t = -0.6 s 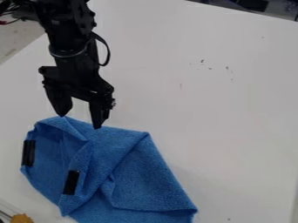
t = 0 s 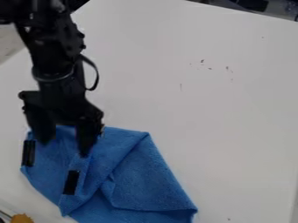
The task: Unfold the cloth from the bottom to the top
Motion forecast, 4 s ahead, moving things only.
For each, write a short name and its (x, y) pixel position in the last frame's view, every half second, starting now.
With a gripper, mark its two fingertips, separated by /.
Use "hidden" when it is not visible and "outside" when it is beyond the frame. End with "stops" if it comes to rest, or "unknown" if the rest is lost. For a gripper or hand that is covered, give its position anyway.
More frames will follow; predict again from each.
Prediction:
blue cloth: (107, 174) (107, 174) (107, 174) (107, 174) (107, 170) (105, 162) (106, 160) (108, 160) (109, 161)
black robot gripper: (45, 144)/(84, 157) (49, 158)/(84, 168) (52, 173)/(85, 180) (61, 175)/(80, 178) (77, 150)/(84, 151) (99, 98)/(106, 99) (100, 88)/(112, 90) (95, 88)/(114, 91) (91, 88)/(116, 93)

